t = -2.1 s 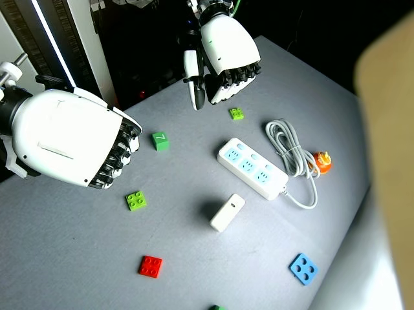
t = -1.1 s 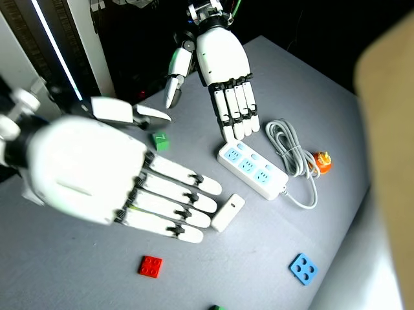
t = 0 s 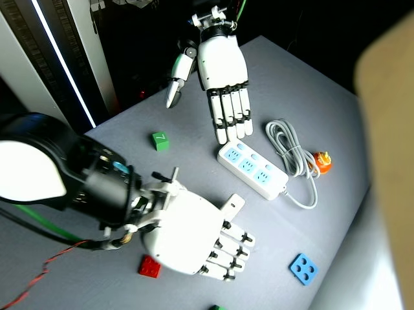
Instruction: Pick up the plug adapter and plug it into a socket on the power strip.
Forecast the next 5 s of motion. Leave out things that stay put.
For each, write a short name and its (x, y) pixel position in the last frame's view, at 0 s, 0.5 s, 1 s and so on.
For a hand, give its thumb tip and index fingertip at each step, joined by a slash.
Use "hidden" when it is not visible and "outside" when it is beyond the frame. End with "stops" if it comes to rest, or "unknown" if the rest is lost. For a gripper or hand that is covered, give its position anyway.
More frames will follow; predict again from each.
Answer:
white plug adapter: (227, 212) hidden hidden hidden hidden hidden hidden hidden hidden (254, 184) (266, 172)
left robot hand: (208, 205)/(254, 243) (222, 204)/(270, 230) (222, 204)/(272, 223) (223, 204)/(270, 223) (223, 205)/(267, 225) (225, 205)/(257, 220) (226, 205)/(245, 215) (229, 203)/(245, 213) (238, 191)/(255, 202) (251, 173)/(270, 184) (262, 160)/(282, 169)
right robot hand: (169, 107)/(222, 143) (162, 114)/(213, 148) (169, 122)/(219, 154) (173, 125)/(222, 156) (175, 127)/(223, 157) stops

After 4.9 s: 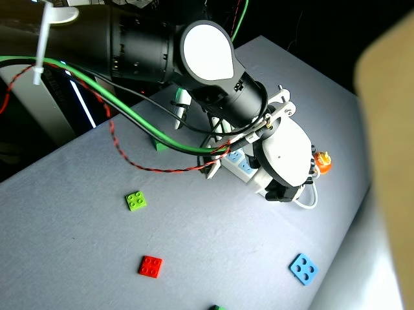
right robot hand: (177, 129)/(224, 157) (176, 130)/(224, 157) (177, 128)/(224, 156) (176, 131)/(224, 157) (175, 132)/(223, 158) (175, 132)/(223, 158) (176, 130)/(224, 157) (177, 129)/(226, 157) (175, 134)/(232, 156) stops

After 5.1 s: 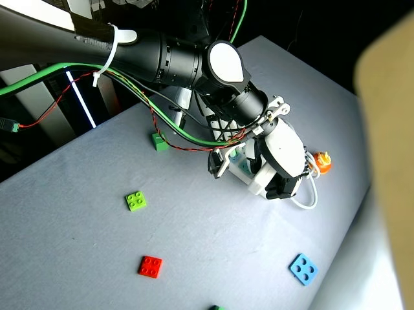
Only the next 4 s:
left robot hand: (258, 166)/(280, 172) (258, 166)/(280, 173) (256, 166)/(283, 174) (254, 162)/(292, 171) (254, 155)/(304, 163) (238, 147)/(281, 164) (215, 139)/(253, 163) (191, 130)/(227, 161) (168, 121)/(200, 159)
right robot hand: (176, 134)/(233, 157) (176, 134)/(232, 157) (175, 134)/(232, 158) (174, 135)/(228, 159) (174, 135)/(222, 161) (173, 133)/(223, 158) (186, 127)/(228, 145) (201, 120)/(234, 131) (216, 113)/(240, 116)

